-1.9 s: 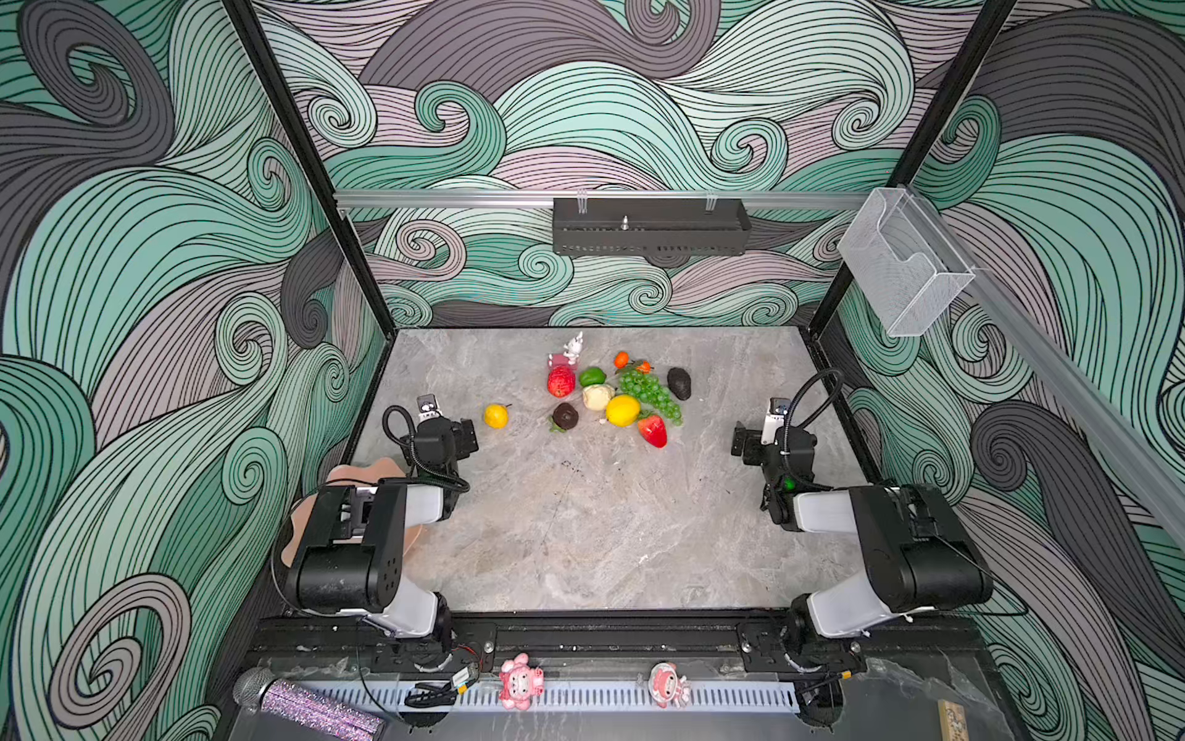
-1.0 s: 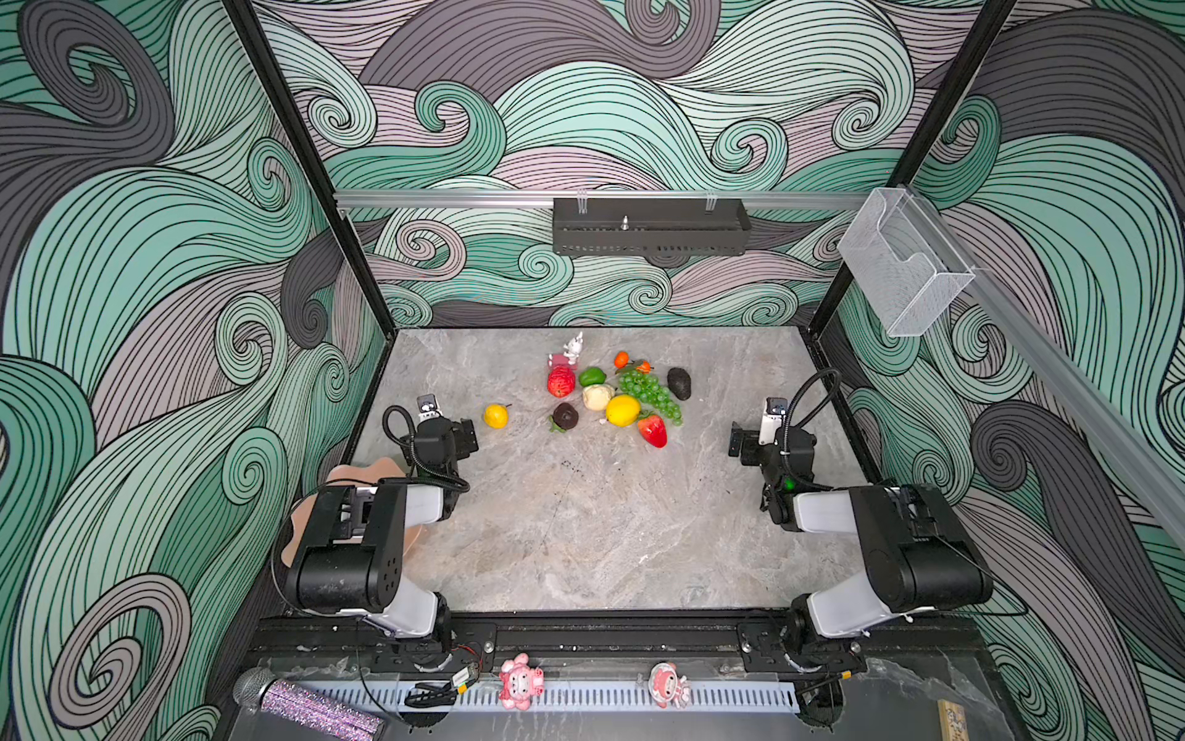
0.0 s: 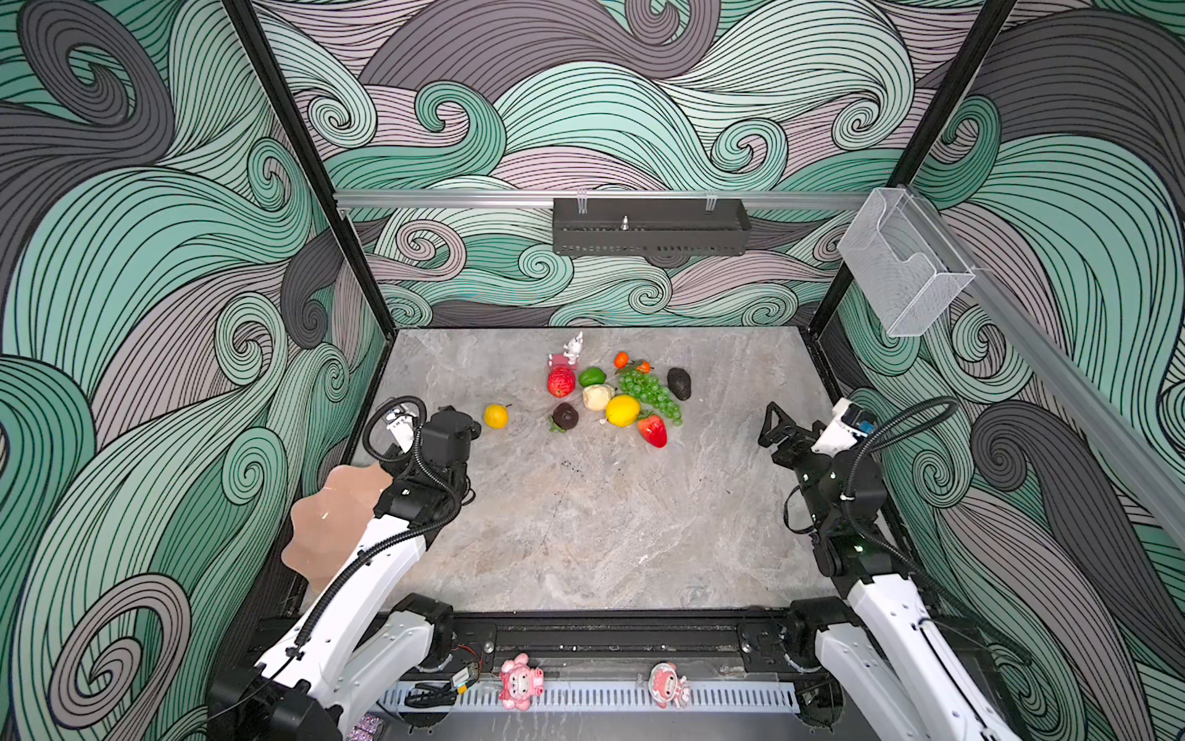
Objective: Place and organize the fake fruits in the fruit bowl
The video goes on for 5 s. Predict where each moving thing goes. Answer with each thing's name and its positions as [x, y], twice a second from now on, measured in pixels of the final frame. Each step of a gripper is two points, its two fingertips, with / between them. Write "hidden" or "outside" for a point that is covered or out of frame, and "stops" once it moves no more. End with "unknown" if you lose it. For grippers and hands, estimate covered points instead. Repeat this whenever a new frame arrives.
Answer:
pink scalloped fruit bowl: [352, 521] [352, 521] [352, 521] [400, 506] [461, 501] [500, 504] [528, 507] [539, 508] [554, 502] [584, 491] [594, 490]
robot's left gripper: [396, 446]/[440, 411] [368, 493]/[404, 455] [383, 508]/[415, 472] [443, 501]/[476, 468] [493, 522]/[532, 494] [572, 522]/[617, 505] [534, 464]/[580, 446] [456, 504]/[494, 470] [493, 522]/[530, 492] [537, 501]/[578, 486] [524, 496]/[569, 485]
robot's right gripper: [770, 405]/[812, 422] [753, 441]/[792, 462] [749, 452]/[789, 472] [748, 461]/[788, 481] [750, 466]/[790, 486] [753, 466]/[793, 485] [751, 468]/[791, 487] [729, 480]/[767, 503] [697, 489]/[733, 508] [687, 468]/[724, 486] [665, 455]/[704, 469]

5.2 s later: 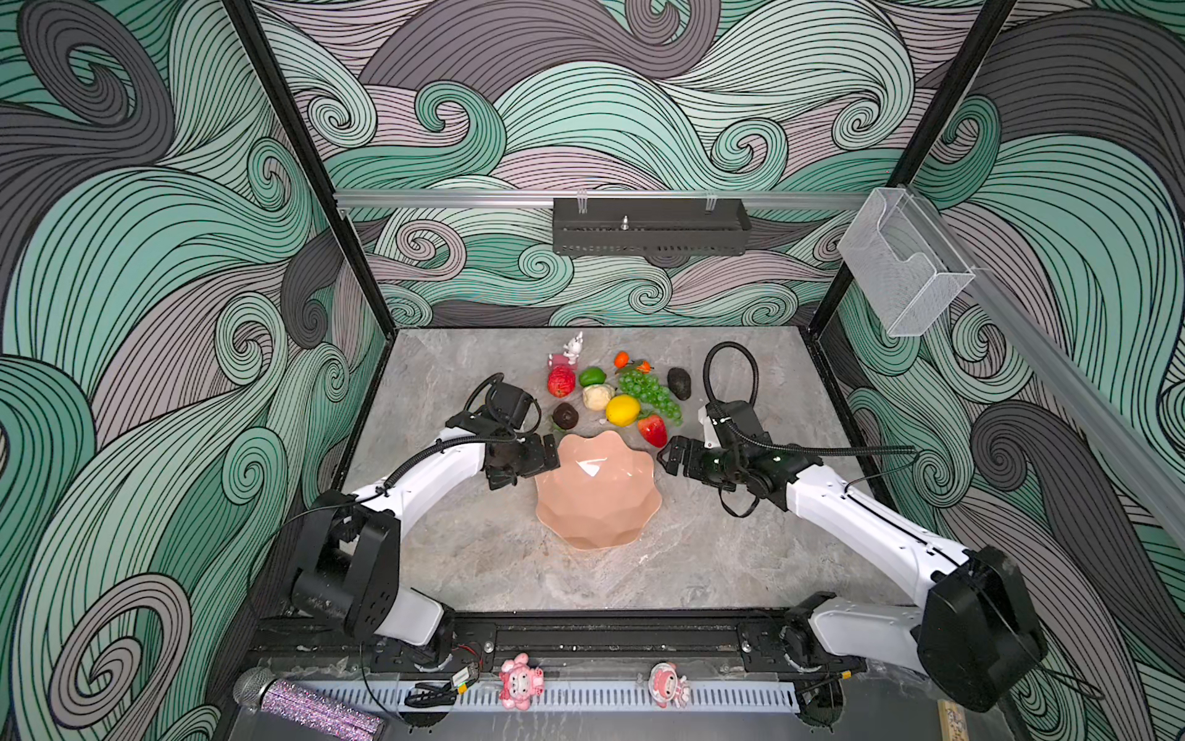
pink scalloped fruit bowl: [598, 489] [614, 497] [631, 506] stops
robot's left gripper: [517, 478]/[560, 464] [557, 463]/[597, 451] [572, 474]/[615, 468] [513, 462]/[557, 449] [503, 471]/[546, 455] [500, 471]/[543, 454] [499, 471]/[542, 454] [499, 471]/[542, 454] [502, 472]/[544, 454] [527, 433]/[563, 410] [561, 435]/[588, 414]
robot's right gripper: [659, 457]/[698, 469] [659, 451]/[700, 459] [669, 429]/[711, 435] [651, 400]/[686, 401] [611, 411]/[643, 403] [587, 396]/[619, 386] [582, 396]/[613, 386] [585, 399]/[609, 391] [585, 396]/[607, 389] [587, 403]/[608, 392] [573, 435]/[592, 420]

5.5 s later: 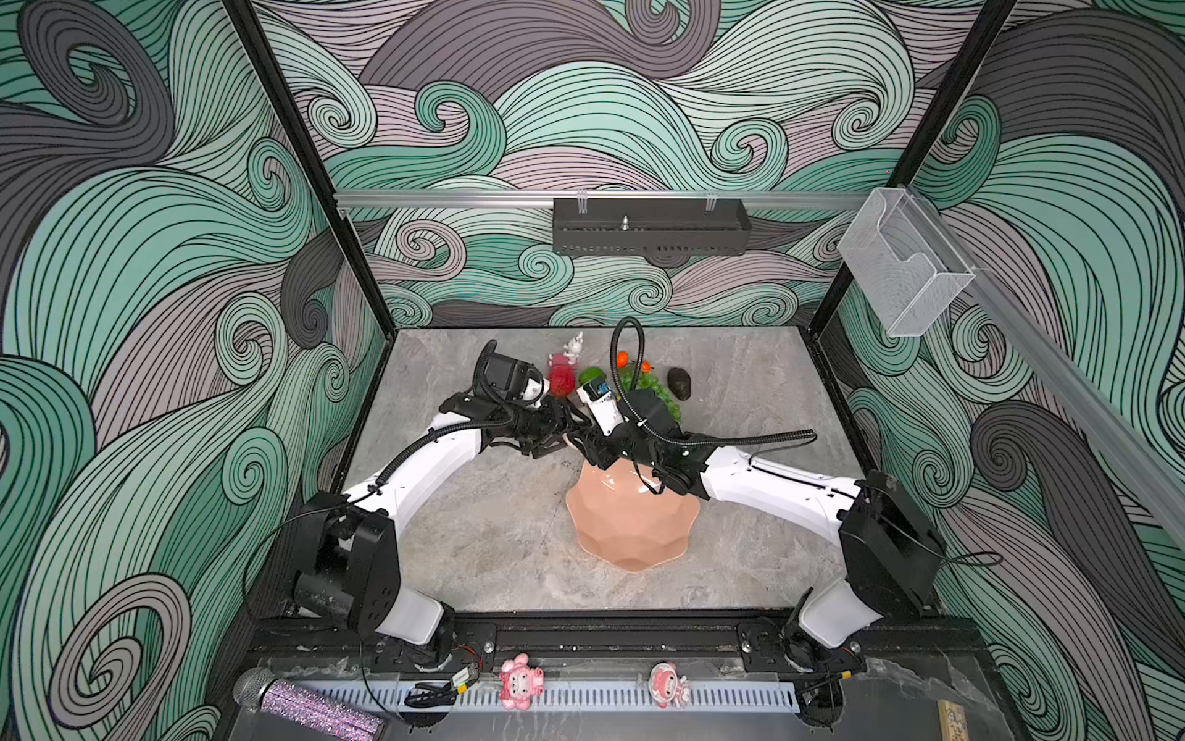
cream-colored pear: [578, 437] [576, 439] [587, 437] [628, 438] [649, 449] [651, 450] [646, 450] [622, 474] hidden hidden hidden
robot's left gripper: [567, 443]/[590, 425] [574, 443]/[592, 428] [572, 439]/[593, 431] [621, 447]/[642, 462] [642, 442]/[661, 465] [643, 443]/[663, 467] [584, 443]/[626, 475] [522, 440]/[573, 456] stops
robot's right gripper: [569, 436]/[588, 420] [569, 439]/[589, 424] [607, 424]/[641, 409] [663, 423]/[693, 431] [647, 443]/[670, 453] [642, 453]/[660, 459] [635, 456]/[656, 455] [614, 484]/[636, 478] [614, 487]/[636, 480] [613, 495]/[637, 485] [612, 503]/[641, 489]

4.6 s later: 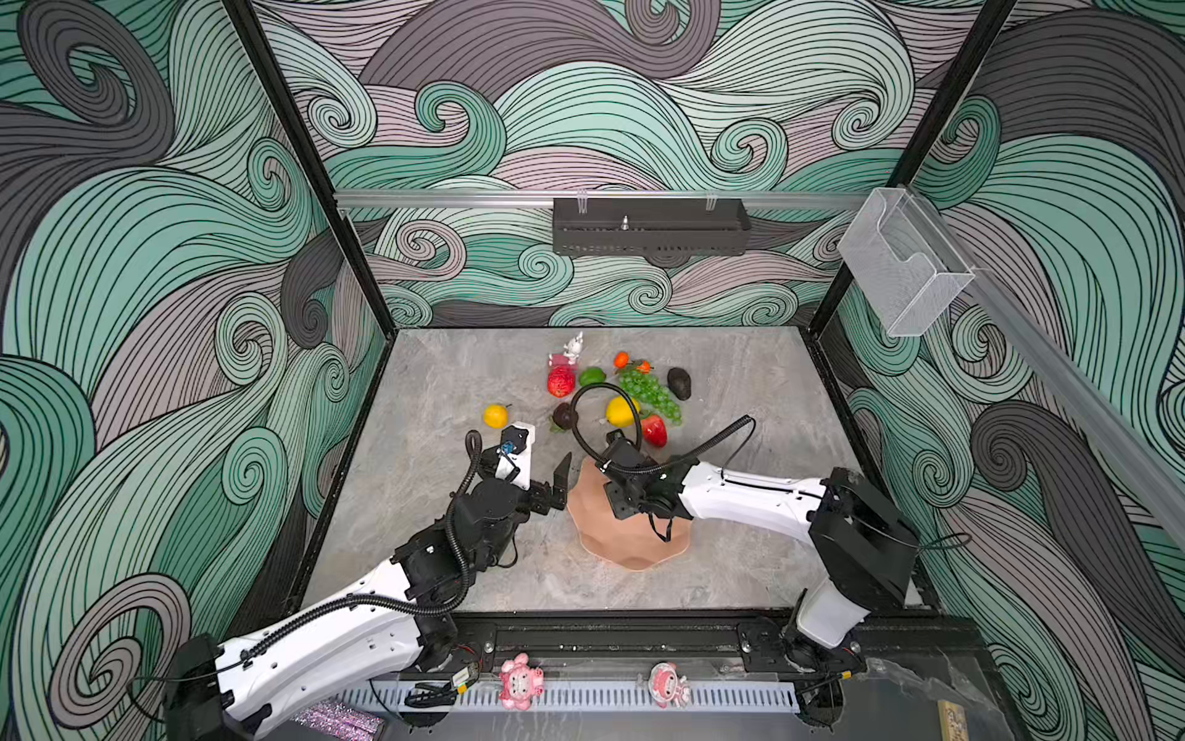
robot's left gripper: [519, 440]/[570, 455] [518, 440]/[569, 454] [518, 441]/[569, 455] [519, 441]/[570, 456] [520, 442]/[570, 456] [513, 438]/[565, 449] [516, 400]/[563, 395] [531, 387]/[571, 381] [540, 383]/[576, 382] [550, 384]/[575, 384] [542, 384]/[566, 383]
robot's right gripper: [613, 496]/[637, 485] [611, 504]/[642, 490] [612, 506]/[640, 493] [609, 510]/[644, 493] [604, 511]/[642, 493] [602, 508]/[641, 488] [647, 477]/[691, 462] [665, 486]/[709, 474] stops

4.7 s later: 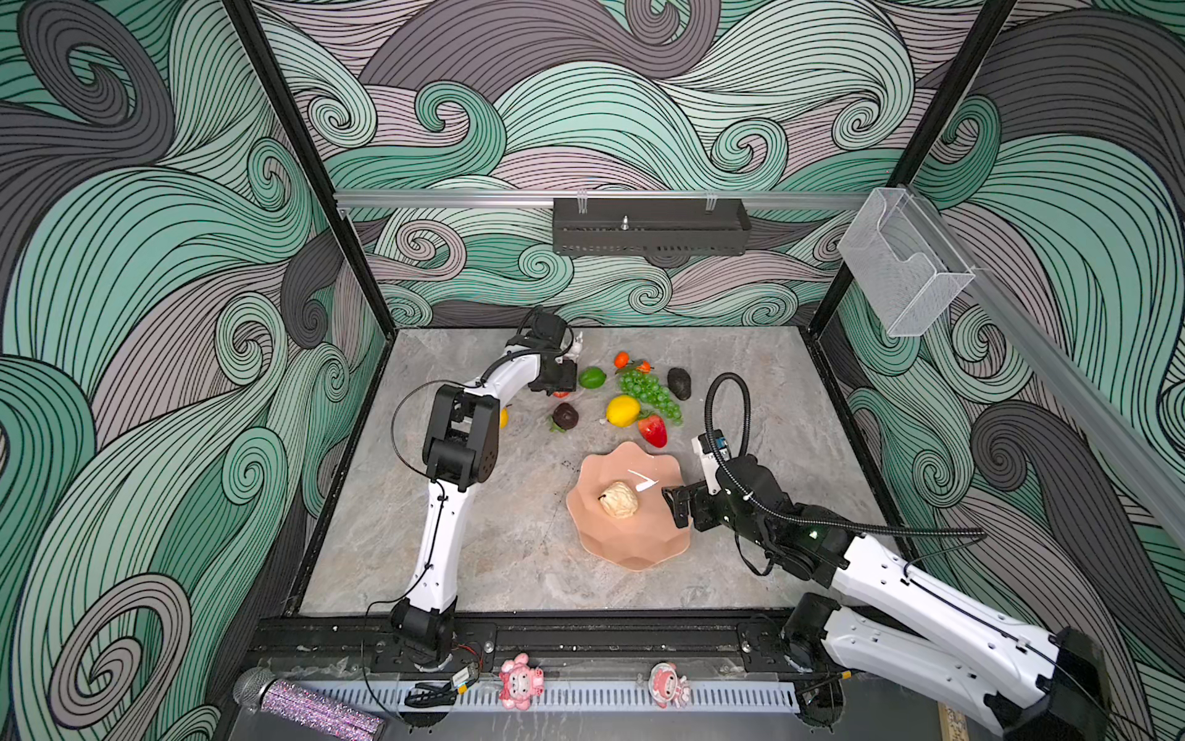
red apple: [561, 380] [556, 388] [572, 410] [621, 461] [636, 479] [640, 481] [650, 482] hidden hidden hidden [644, 500]
robot's left gripper: [550, 385]/[574, 384] [533, 378]/[559, 377] [560, 415]/[586, 419] [614, 457]/[635, 479] [631, 469]/[650, 496] [634, 469]/[654, 500] [591, 457]/[630, 491] [532, 455]/[578, 473] [524, 459]/[570, 474] stops
robot's right gripper: [664, 491]/[707, 476] [663, 487]/[707, 477] [660, 475]/[704, 472] [644, 465]/[678, 471] [628, 470]/[655, 479] [629, 473]/[651, 479] [641, 475]/[667, 476] [638, 478]/[668, 473] [635, 479]/[664, 473] [628, 486]/[657, 480] [625, 488]/[658, 481]

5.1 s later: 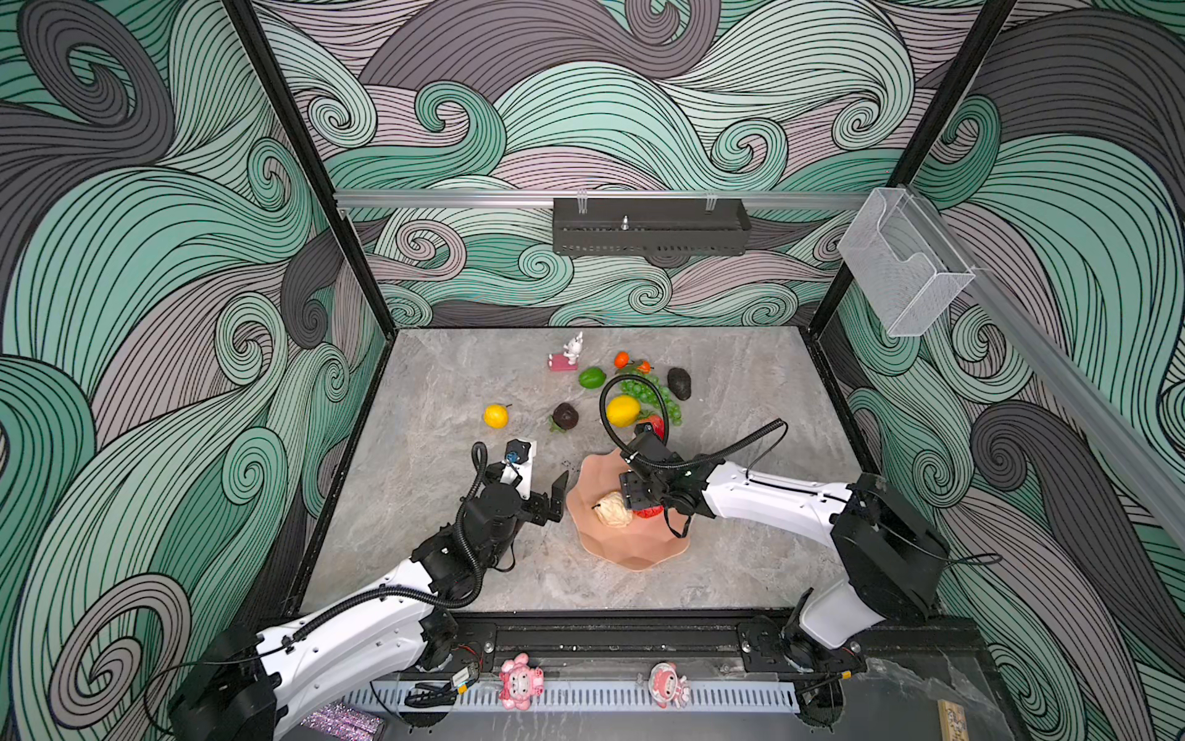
large yellow lemon: [622, 409] [622, 409] [622, 409] [622, 409] [622, 409] [622, 409] [622, 409] [623, 412] [624, 416] [625, 420] [648, 448]
robot's left gripper: [520, 459]/[566, 473] [522, 462]/[568, 476] [527, 433]/[573, 433] [565, 412]/[606, 413] [595, 408]/[628, 415] [608, 409]/[634, 417] [611, 411]/[631, 417] [606, 417]/[625, 423] [593, 412]/[613, 417] [595, 414]/[615, 420] [637, 455]/[655, 470]
robot's right gripper: [625, 488]/[658, 481] [625, 484]/[662, 476] [644, 452]/[687, 444] [674, 475]/[718, 468] [680, 494]/[721, 487] [678, 498]/[720, 492] [677, 497]/[718, 491] [678, 497]/[719, 492] [677, 492]/[718, 489] [669, 469]/[705, 472] [659, 463]/[688, 472]

